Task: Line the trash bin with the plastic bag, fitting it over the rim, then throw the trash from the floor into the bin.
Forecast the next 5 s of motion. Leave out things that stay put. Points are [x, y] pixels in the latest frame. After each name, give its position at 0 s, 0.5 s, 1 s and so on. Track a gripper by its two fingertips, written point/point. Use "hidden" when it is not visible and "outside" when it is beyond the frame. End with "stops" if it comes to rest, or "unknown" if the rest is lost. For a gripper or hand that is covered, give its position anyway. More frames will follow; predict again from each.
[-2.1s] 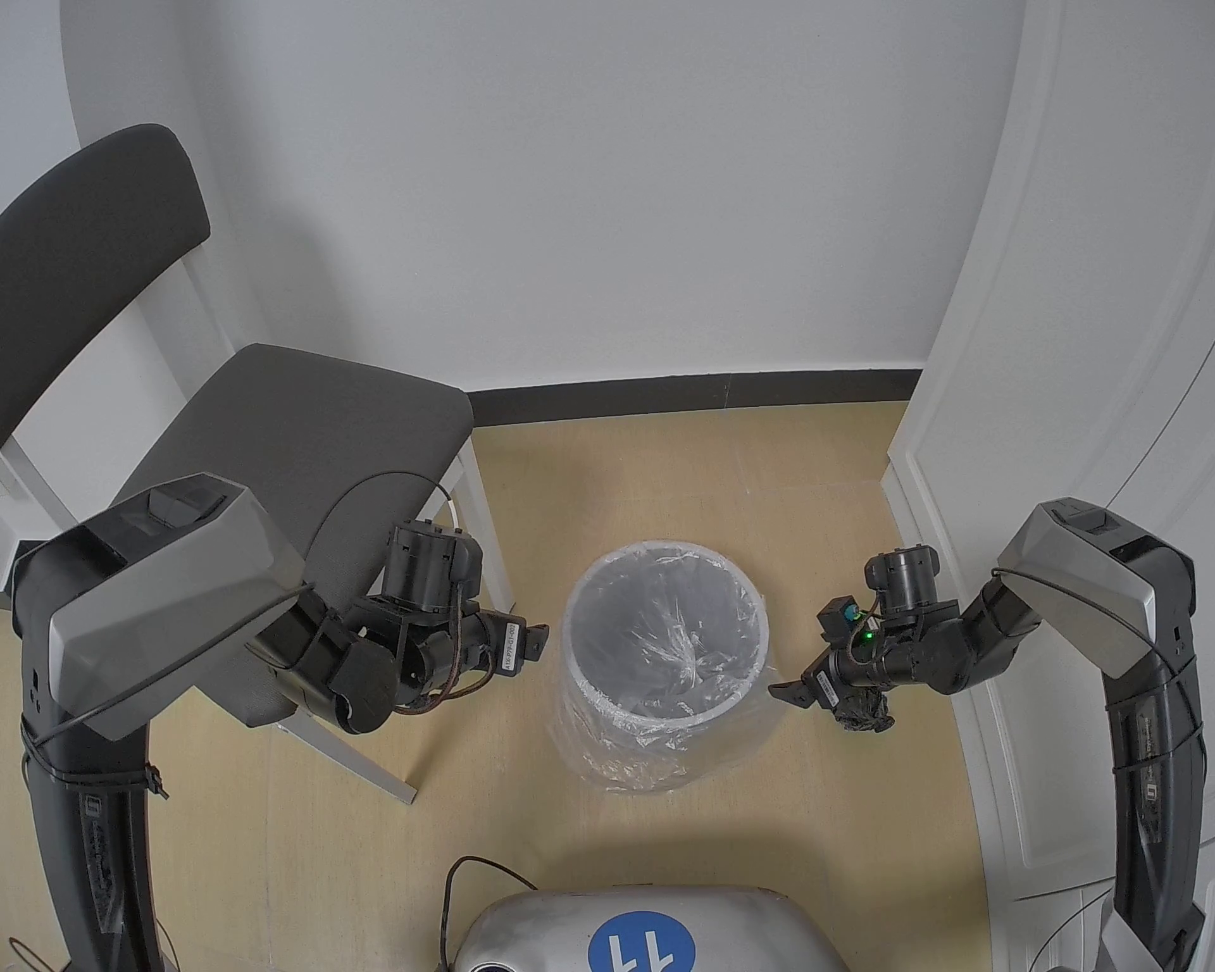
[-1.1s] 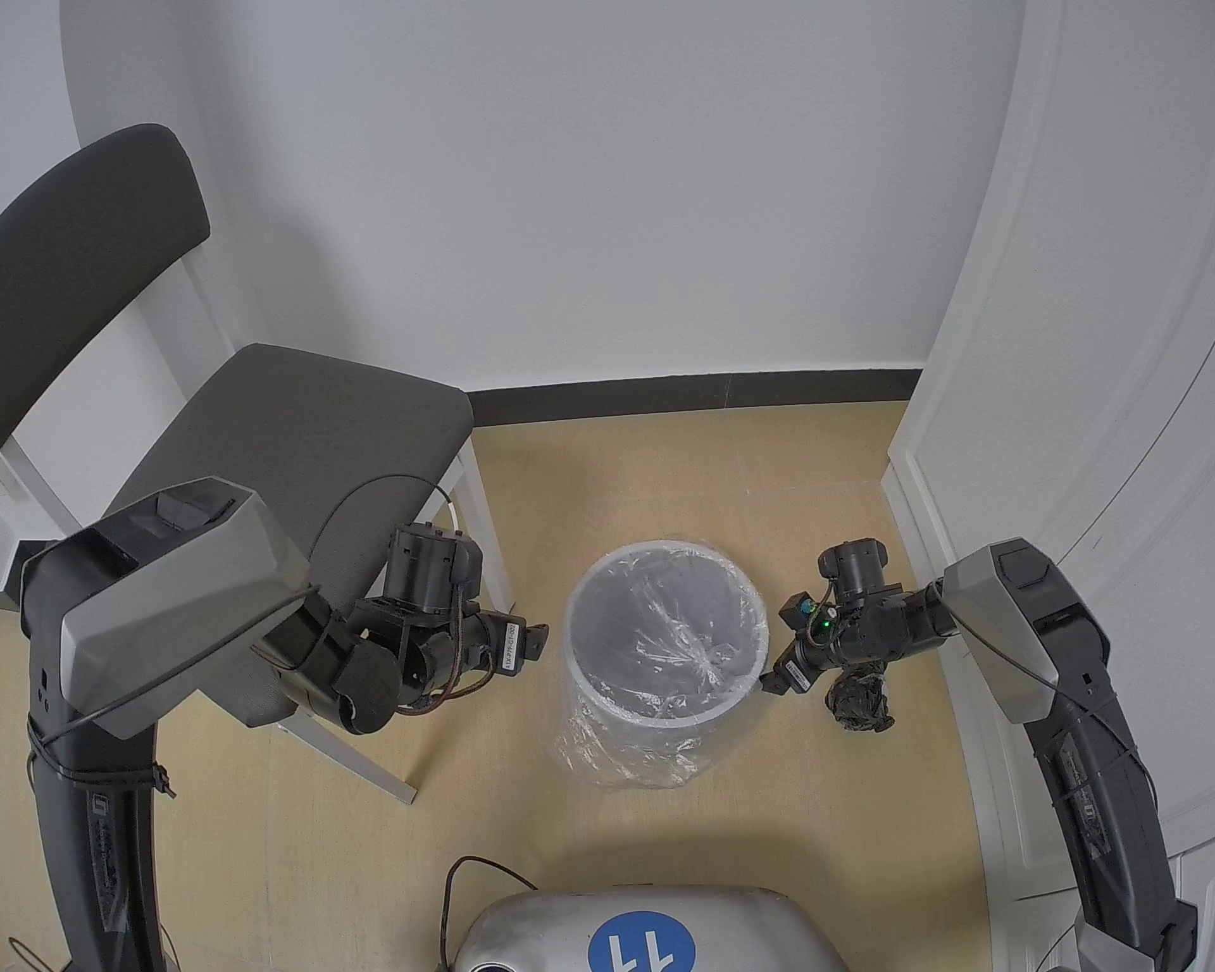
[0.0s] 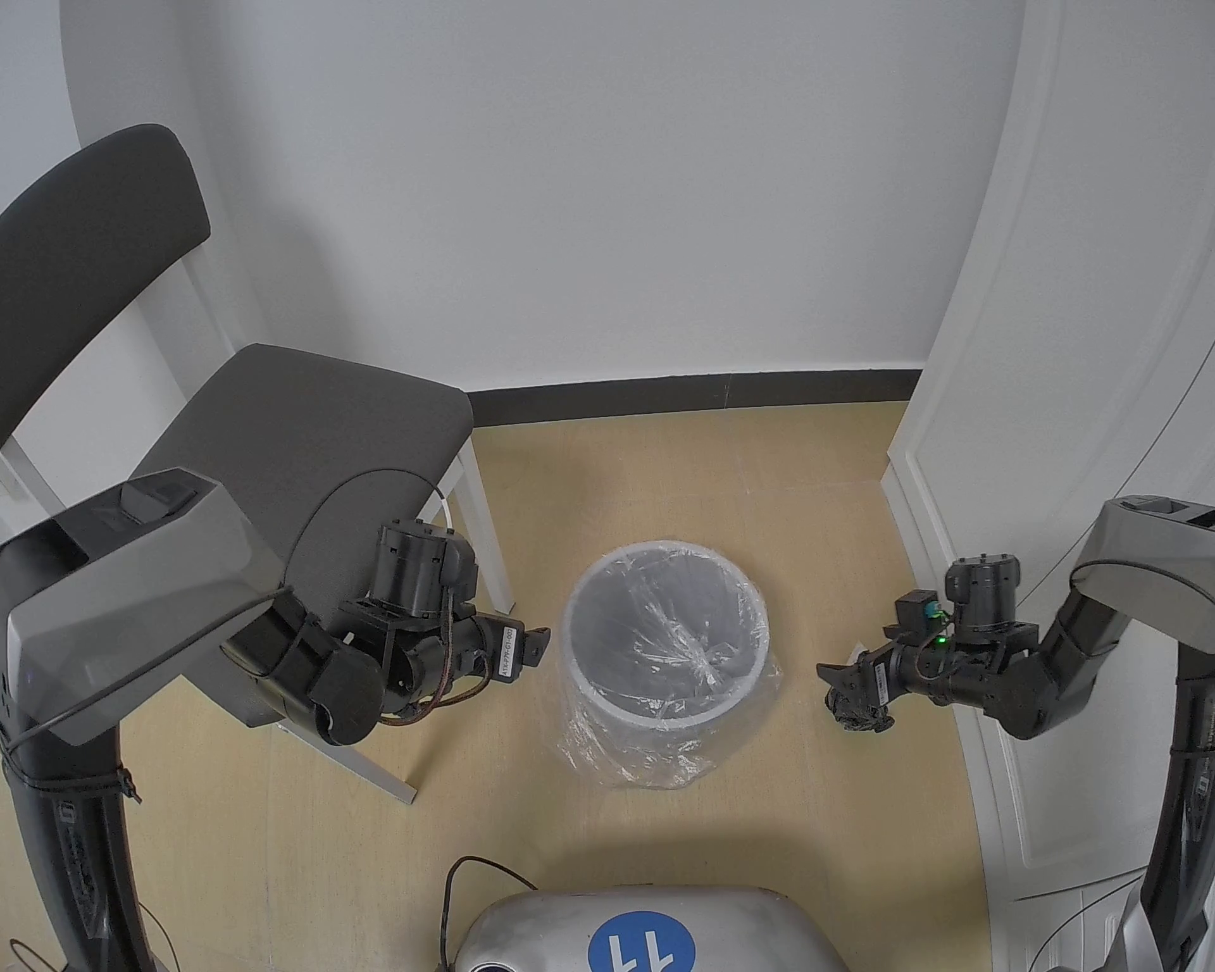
crumpled black and white trash: [860, 691] [860, 691] [860, 691] [860, 691] [859, 693] [843, 692] [776, 660] [710, 627] [665, 628] [669, 659] [669, 671]
robot's left gripper: [452, 614]/[542, 634] [440, 612]/[534, 628] [423, 606]/[519, 616] [421, 613]/[515, 623] [421, 613]/[516, 624] [417, 604]/[512, 613] [372, 537]/[477, 551] [277, 451]/[387, 458] [233, 417]/[341, 419] stops
robot's right gripper: [822, 669]/[885, 633] [864, 678]/[932, 679] [851, 611]/[914, 623] [843, 654]/[903, 665] [844, 675]/[884, 681] [871, 661]/[874, 662] [799, 553]/[804, 553] [697, 556]/[702, 555] [656, 610]/[661, 608] [652, 638]/[656, 637] [651, 663]/[655, 662]

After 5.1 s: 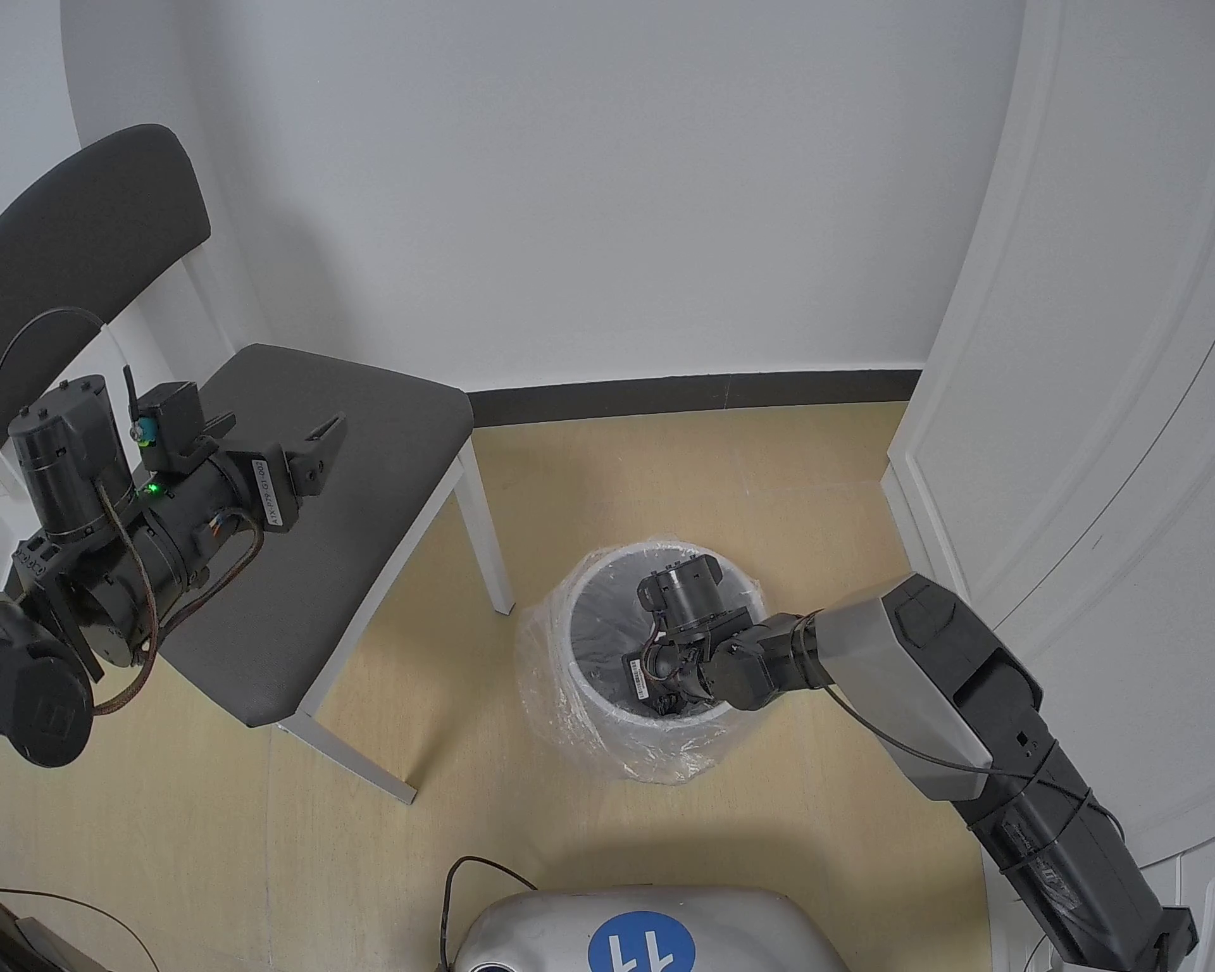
robot's left gripper: [232, 422]/[338, 423] [238, 427]/[344, 430] [290, 479]/[394, 490] [393, 563]/[488, 586] [447, 543]/[540, 562] [371, 584]/[467, 608] [333, 514]/[434, 531] [228, 447]/[338, 456] [35, 425]/[126, 411] outside outside
robot's right gripper: [652, 663]/[656, 662] [625, 650]/[690, 634] [643, 592]/[728, 577] [762, 600]/[855, 598] [839, 593]/[928, 605] [846, 578]/[934, 591] [865, 544]/[951, 553] [938, 526]/[1023, 530] [1120, 476]/[1190, 495] outside outside

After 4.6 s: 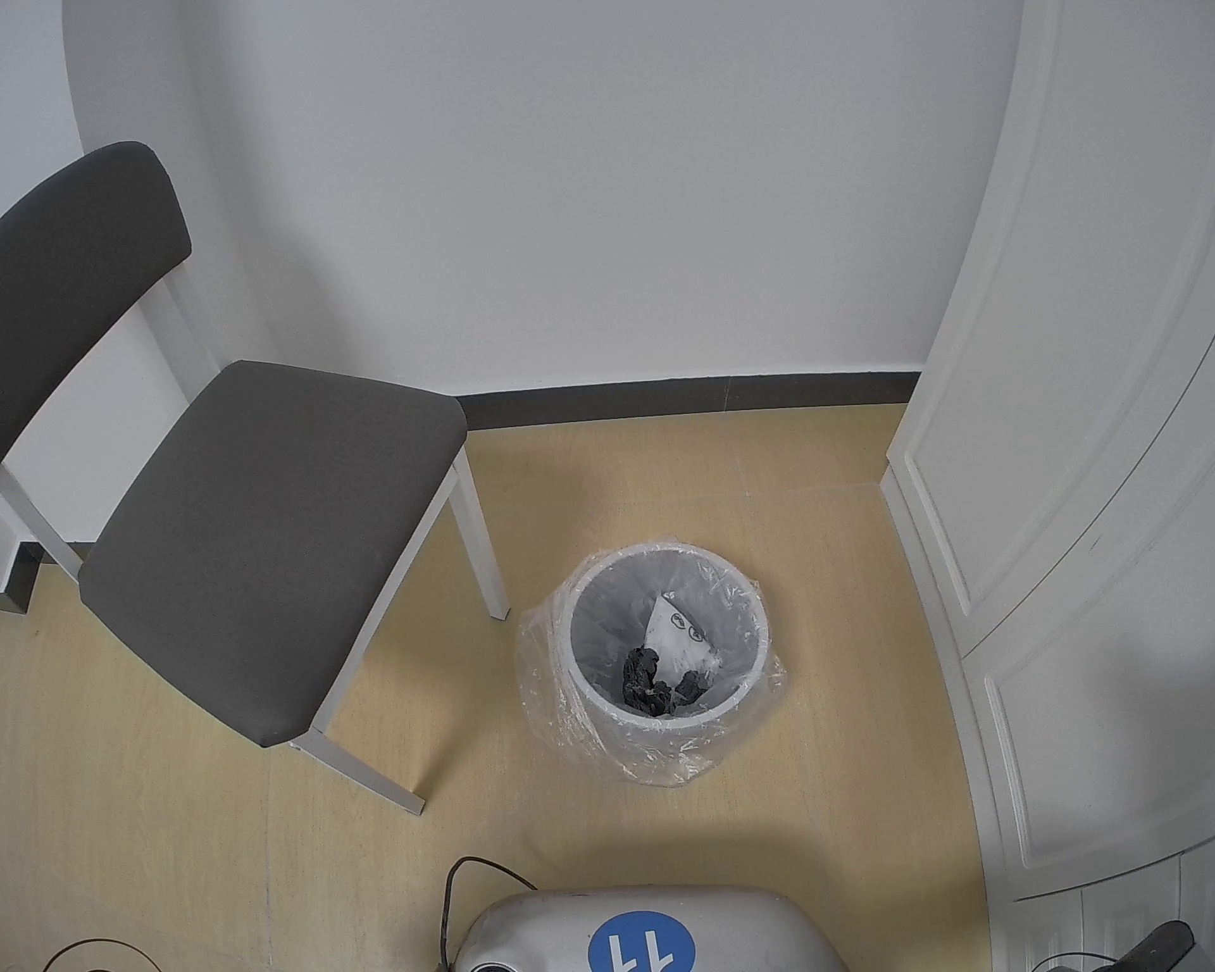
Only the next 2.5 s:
robot's left gripper: outside outside outside outside/[19, 775] [56, 815]/[146, 864] [56, 815]/[144, 862]
robot's right gripper: outside outside outside outside outside [1163, 795]/outside

